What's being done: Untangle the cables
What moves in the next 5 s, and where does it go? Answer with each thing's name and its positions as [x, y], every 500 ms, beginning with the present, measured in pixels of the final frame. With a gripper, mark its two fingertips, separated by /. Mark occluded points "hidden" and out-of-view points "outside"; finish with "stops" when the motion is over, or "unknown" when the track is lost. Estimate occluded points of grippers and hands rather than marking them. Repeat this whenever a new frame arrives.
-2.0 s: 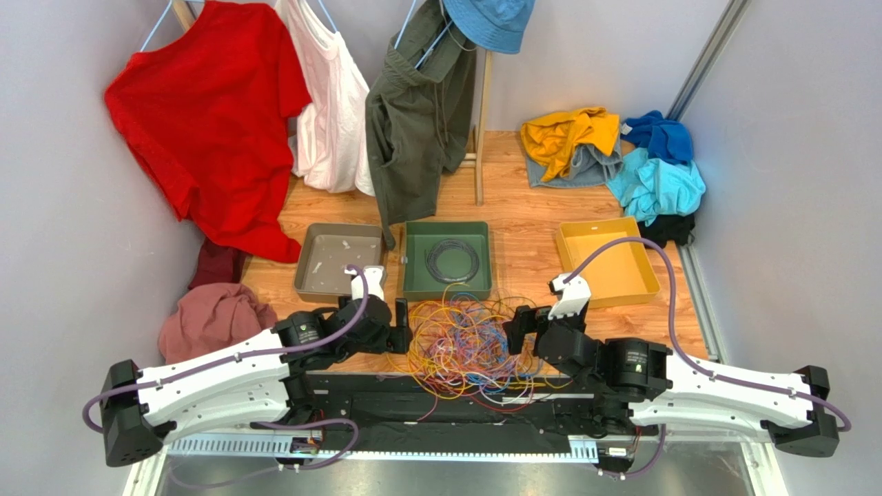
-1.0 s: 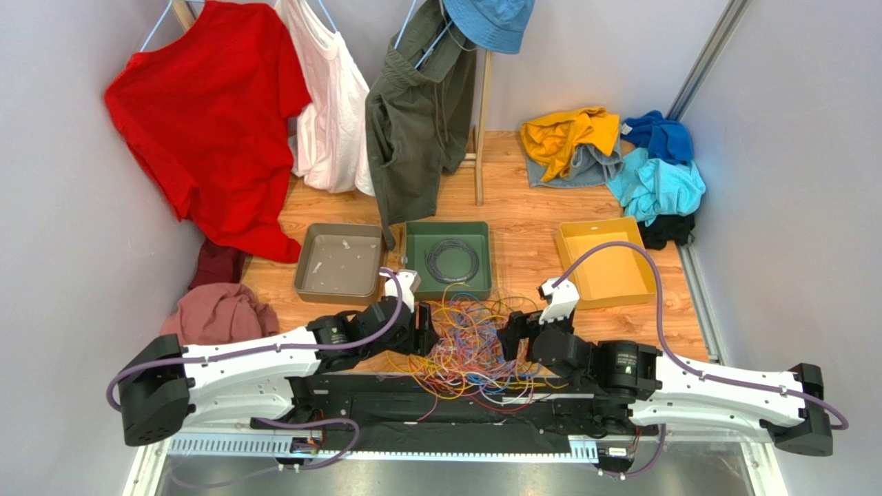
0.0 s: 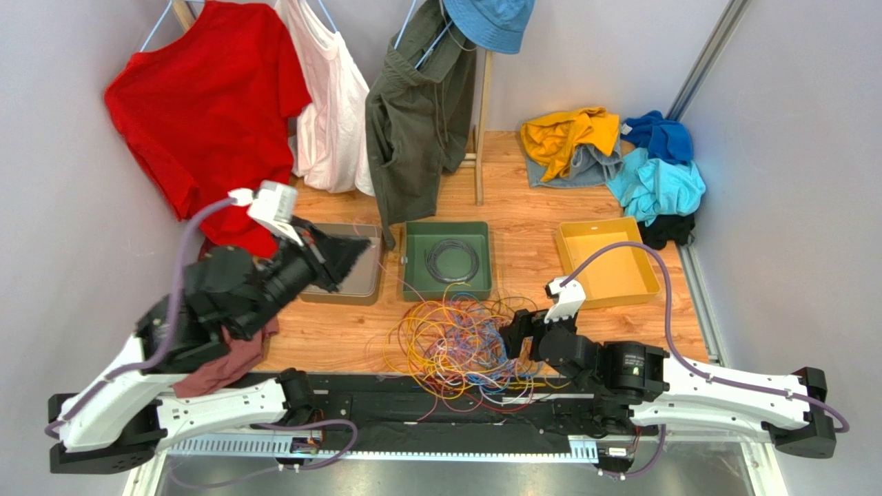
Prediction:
thin pink cable: [407, 288] [371, 251] [399, 248] [400, 253] [394, 266] [393, 269] [387, 251] [347, 238] [349, 251] [376, 256] [377, 263]
robot's left gripper: [373, 239]/[373, 239] [364, 172]/[364, 172] [398, 175]/[398, 175] [401, 177]/[401, 177] [401, 193]/[401, 193] [393, 194]/[393, 194] [352, 189]/[352, 189] [318, 166]/[318, 166] [328, 158]/[328, 158] [374, 168]/[374, 168] [364, 185]/[364, 185]
robot's right gripper: [502, 330]/[536, 323] [494, 328]/[526, 319] [441, 327]/[469, 306] [399, 333]/[426, 311] [398, 321]/[427, 300] [409, 320]/[425, 309] [471, 302]/[471, 302] [529, 307]/[532, 307] [489, 316]/[511, 305] [389, 305]/[411, 286] [376, 278]/[380, 275]

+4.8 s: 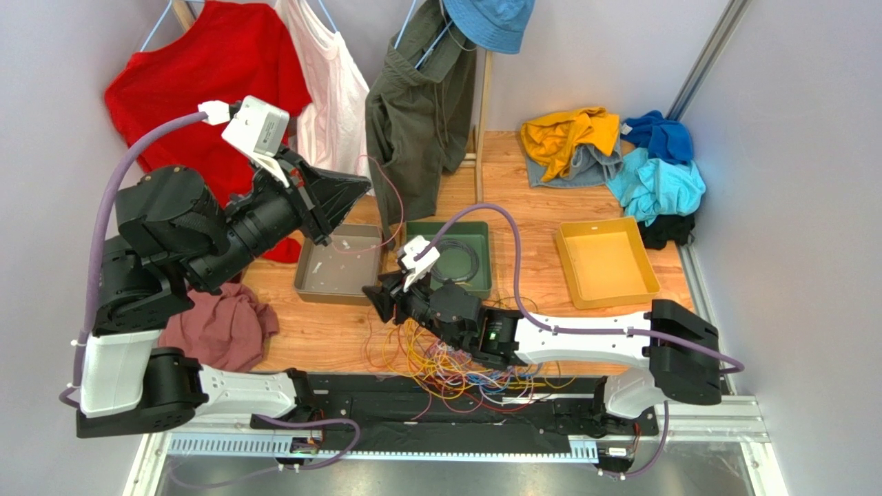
thin pink cable: [376, 262] [378, 267] [380, 271] [385, 271] [428, 270] [487, 280] [493, 300] [502, 304] [512, 307] [523, 309] [524, 312]
robot's left gripper: [369, 181]/[369, 181] [350, 197]/[350, 197] [377, 196]/[377, 196] [380, 200]/[380, 200] [353, 222]/[353, 222] [367, 265]/[401, 276] [429, 283]/[451, 307] [438, 283]/[457, 310] [449, 303]/[468, 329] [452, 301]/[468, 327] [463, 307]/[478, 335]
robot's right gripper: [365, 285]/[378, 275] [424, 264]/[427, 263] [388, 301]/[415, 279] [373, 287]/[384, 278] [435, 258]/[435, 258] [515, 214]/[515, 214] [496, 246]/[496, 246] [502, 254]/[502, 254] [510, 258]/[510, 258] [517, 262]/[517, 262] [516, 266]/[516, 266]

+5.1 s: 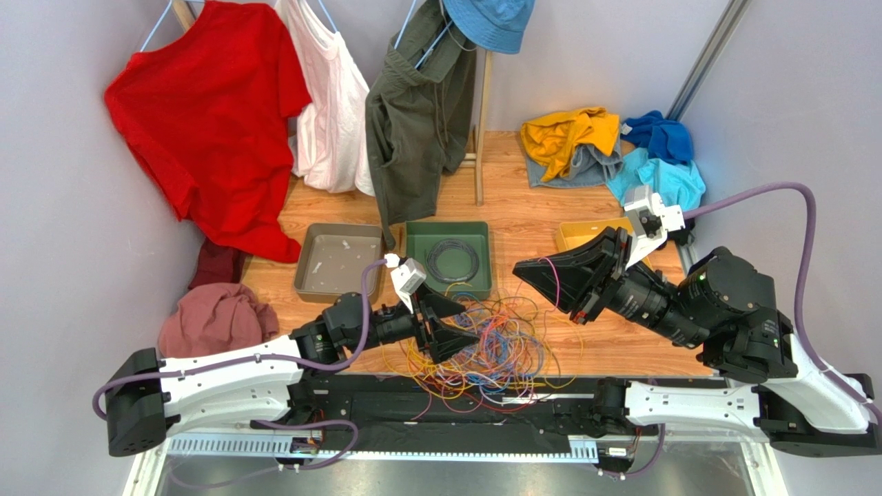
thin pink cable: [522, 313] [520, 311] [512, 317] [507, 317] [503, 316] [533, 300] [592, 270] [682, 276] [599, 244] [534, 207] [573, 187]
robot's left gripper: [465, 308]/[479, 336] [456, 299]/[469, 328] [473, 313]/[483, 343] [470, 310]/[479, 341] [483, 329]/[486, 342] [448, 319]/[448, 319] [392, 335]/[392, 335] [386, 338]/[386, 338] [397, 336]/[397, 336] stops
robot's right gripper: [513, 266]/[513, 266] [513, 267]/[513, 267] [500, 268]/[500, 268] [496, 269]/[496, 269] [489, 269]/[489, 269] [537, 256]/[537, 256] [595, 229]/[595, 229] [693, 196]/[693, 196] [622, 171]/[622, 171] [550, 133]/[550, 133] [603, 106]/[603, 106]

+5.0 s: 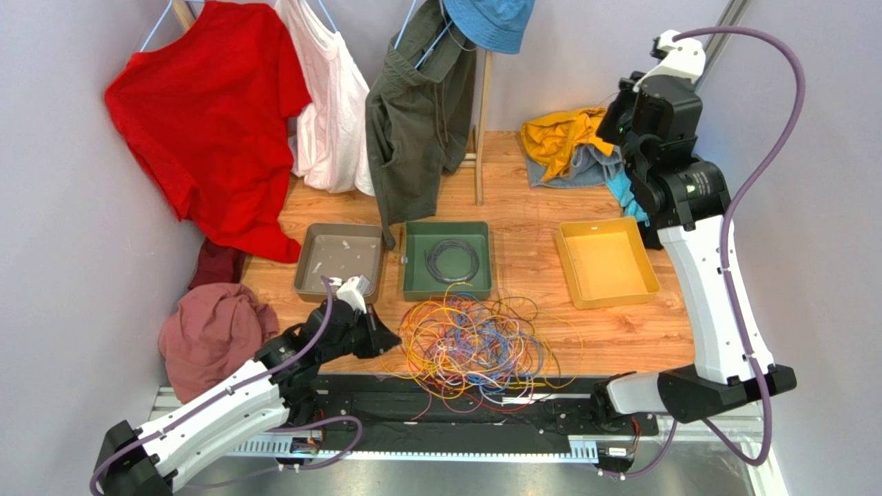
thin pink cable: [579, 186] [608, 181] [602, 201] [603, 211] [593, 252] [591, 263] [598, 262] stops
orange cable: [436, 340] [436, 340] [436, 340] [436, 340] [436, 340] [436, 340] [434, 336] [423, 319] [384, 278] [389, 253] [401, 268]
robot's left gripper: [399, 340]/[399, 340] [405, 343]/[405, 343] [406, 339]/[406, 339] [405, 342]/[405, 342] [405, 344]/[405, 344] [405, 341]/[405, 341] [402, 325]/[402, 325] [398, 301]/[398, 301] [349, 238]/[349, 238] [357, 240]/[357, 240] [384, 259]/[384, 259]
robot's right gripper: [615, 106]/[615, 106] [654, 97]/[654, 97] [675, 100]/[675, 100] [674, 119]/[674, 119] [649, 192]/[649, 192] [600, 228]/[622, 246] [582, 211]/[612, 233] [499, 303]/[522, 299] [458, 351]/[481, 333] [428, 350]/[454, 322] [394, 321]/[423, 287]

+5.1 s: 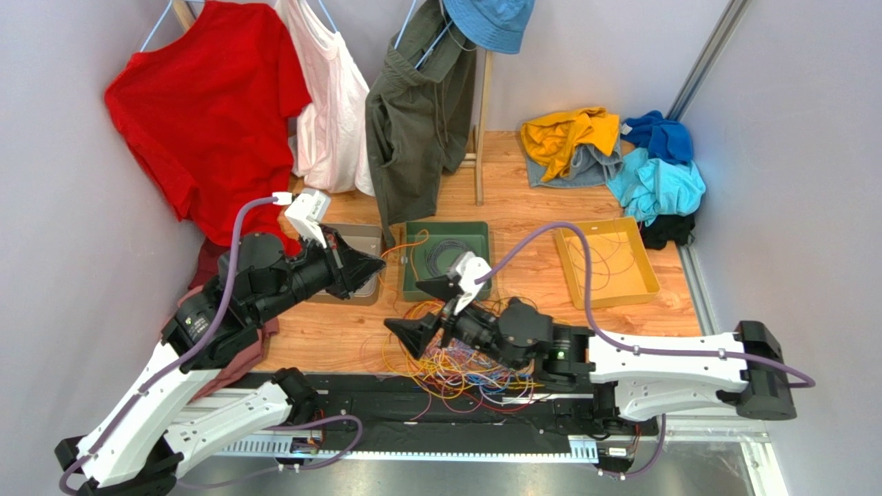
orange cable: [402, 270] [404, 273] [430, 267] [546, 251] [587, 256] [591, 258] stops
yellow cable: [444, 350] [444, 350] [444, 350] [444, 350] [444, 350] [444, 350] [444, 350] [444, 350] [444, 350] [436, 338] [416, 310]
robot's left gripper: [386, 261]/[386, 261] [384, 265]/[384, 265] [360, 267]/[374, 271] [343, 288]/[368, 291] [363, 326]/[383, 327] [369, 325]/[388, 327] [373, 324]/[393, 325] [398, 338]/[415, 339] [407, 322]/[424, 322] [426, 330]/[432, 330] [382, 275]/[382, 275]
robot's right gripper: [385, 320]/[415, 285] [385, 282]/[401, 271] [433, 265]/[433, 265] [557, 216]/[557, 216] [609, 219]/[609, 219] [605, 235]/[605, 235] [589, 222]/[613, 237] [499, 299]/[518, 297] [488, 316]/[508, 311] [479, 326]/[498, 320] [477, 325]/[495, 319]

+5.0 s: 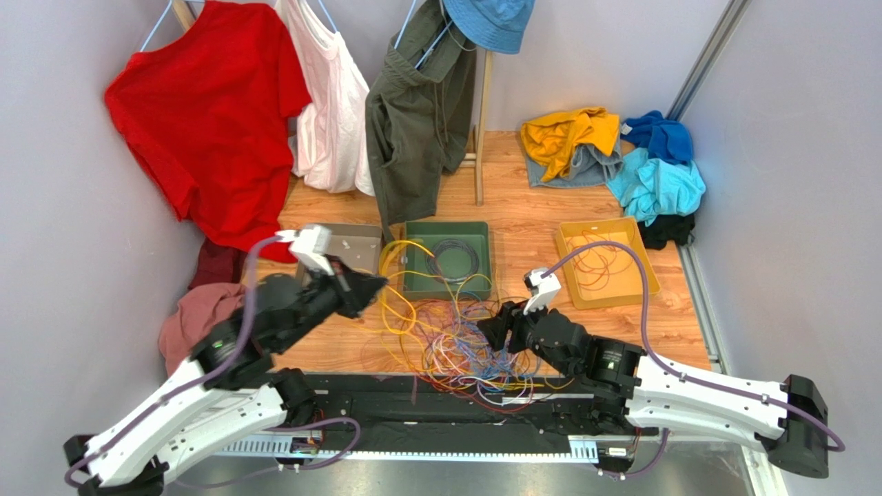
yellow cable: [416, 310] [407, 320] [408, 324] [412, 327] [418, 337] [425, 334] [430, 307] [438, 304] [445, 304] [445, 306] [423, 284]
robot's left gripper: [388, 279]/[388, 279] [369, 282]/[369, 282] [380, 290]/[380, 290] [385, 293]/[385, 293] [361, 293]/[392, 301] [349, 294]/[379, 302] [384, 296]/[398, 323] [402, 312]/[415, 336] [425, 346]/[436, 369] [439, 368]/[440, 368] [365, 277]/[365, 277]
robot's right gripper: [479, 324]/[497, 318] [456, 344]/[476, 332] [402, 344]/[424, 319] [384, 324]/[400, 310] [423, 313]/[423, 313] [455, 286]/[455, 286] [448, 242]/[448, 242] [468, 237]/[468, 237] [477, 235]/[477, 235] [473, 236]/[473, 236] [478, 242]/[478, 242]

